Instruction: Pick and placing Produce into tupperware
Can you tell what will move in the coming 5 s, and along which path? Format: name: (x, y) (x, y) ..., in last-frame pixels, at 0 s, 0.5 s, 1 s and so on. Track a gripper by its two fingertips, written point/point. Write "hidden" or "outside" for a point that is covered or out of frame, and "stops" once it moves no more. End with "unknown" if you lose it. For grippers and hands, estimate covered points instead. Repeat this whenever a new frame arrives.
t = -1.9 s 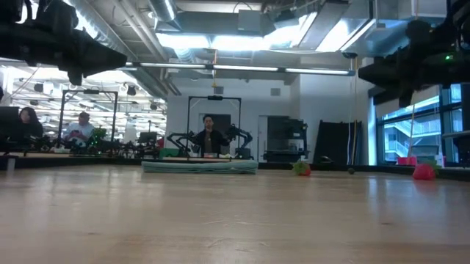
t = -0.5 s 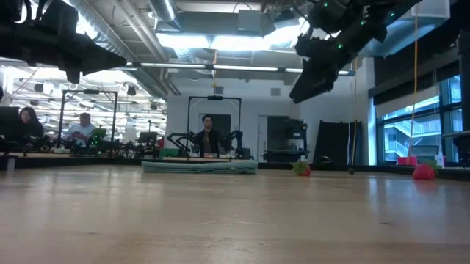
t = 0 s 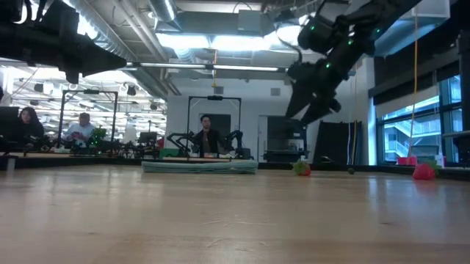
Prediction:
toy strawberry: (302, 169) (302, 169) (302, 169) (302, 169) (301, 168) (300, 168) (275, 139) (225, 93) (176, 48) (168, 98) (159, 146)
robot's right gripper: (285, 120)/(298, 128) (287, 155)/(302, 161) (292, 164)/(300, 165) (300, 172)/(300, 170) (302, 182)/(299, 179) (301, 182)/(300, 180) (268, 142)/(269, 144) (203, 5)/(204, 14) (172, 46)/(173, 54) (161, 129)/(163, 133) (157, 150)/(159, 153)

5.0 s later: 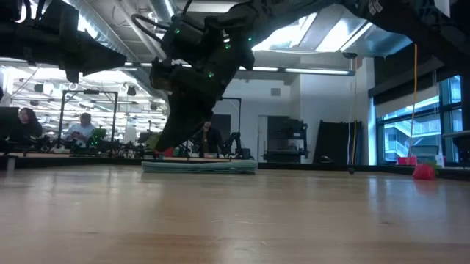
toy strawberry: (159, 145) (152, 164) (154, 167) stops
robot's left gripper: (125, 63)/(126, 60) (125, 64)/(126, 59) (126, 56)/(127, 46) (127, 42)/(122, 22) (133, 42)/(128, 25) (148, 56)/(136, 47) (159, 118)/(138, 115) (160, 158)/(134, 160) (166, 173)/(140, 178) (160, 175)/(142, 178) (158, 175)/(145, 178)
robot's right gripper: (158, 150)/(159, 153) (157, 151)/(160, 154) (169, 102)/(172, 108) (226, 48)/(226, 57) (278, 34)/(281, 43) (292, 38)/(296, 48) (294, 43)/(298, 53) (295, 45)/(299, 54) stops

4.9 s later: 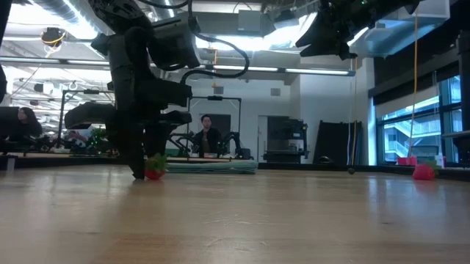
toy strawberry: (155, 167) (160, 168) (163, 165) (164, 163) hidden hidden hidden hidden hidden hidden hidden
robot's left gripper: (158, 175)/(144, 178) (164, 173)/(149, 177) (174, 170)/(160, 173) (159, 154)/(146, 155) outside outside outside outside outside (165, 31)/(165, 21) (154, 58)/(154, 48)
robot's right gripper: (296, 47)/(300, 56) (296, 47)/(300, 56) (296, 47)/(300, 56) (296, 47)/(300, 56) (296, 46)/(300, 56) (292, 36)/(295, 45) (292, 36)/(295, 45) (292, 36)/(295, 46) (302, 45)/(306, 57) (349, 84)/(354, 91) (384, 109)/(392, 112)

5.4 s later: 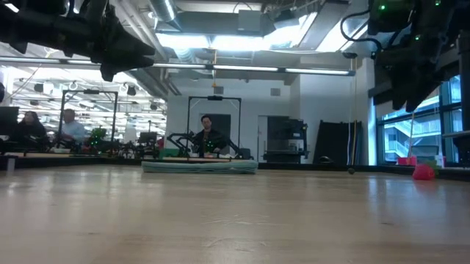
toy strawberry: (426, 172) (426, 172) (426, 172) (425, 172) (421, 171) (413, 169) (404, 167) (396, 164) (340, 110) (266, 65) (210, 84)
robot's left gripper: (154, 62)/(155, 53) (154, 62)/(155, 53) (154, 62)/(155, 53) (153, 63)/(154, 54) (153, 63)/(154, 54) (153, 63)/(154, 54) (153, 63)/(154, 55) (153, 63)/(154, 54) (153, 63)/(154, 55) (155, 54)/(155, 45) outside
robot's right gripper: (395, 114)/(408, 117) (404, 118)/(419, 120) (409, 160)/(425, 161) (411, 175)/(431, 172) (410, 186)/(430, 183) (411, 186)/(424, 183) (415, 185)/(419, 184) (415, 183)/(415, 183) (347, 129)/(347, 129) (270, 66)/(270, 66) (184, 89)/(184, 89)

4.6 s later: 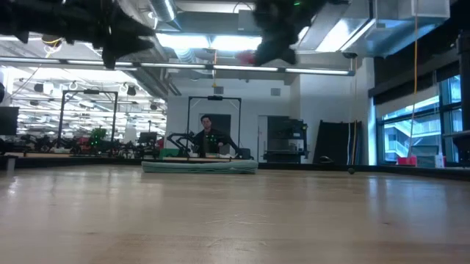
toy strawberry: (250, 57) (200, 91) (151, 124) (168, 29) (166, 4) hidden hidden hidden hidden hidden hidden
robot's left gripper: (155, 45)/(155, 35) outside outside outside (153, 3)/outside (153, 13)/outside outside (164, 4)/outside outside outside outside
robot's right gripper: (254, 67)/(254, 67) (169, 93)/(169, 93) (157, 137)/(157, 137) (166, 45)/(166, 45) (165, 18)/(165, 18) (161, 7)/(161, 7) outside outside outside stops

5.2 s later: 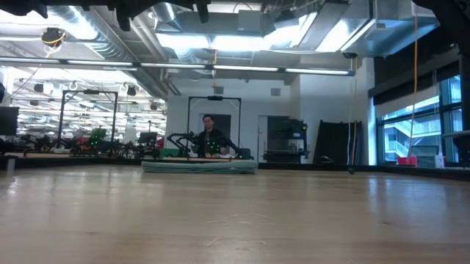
robot's right gripper: outside outside outside outside (178, 41)/(183, 52) (243, 89)/(247, 98) (227, 86)/(233, 94) stops

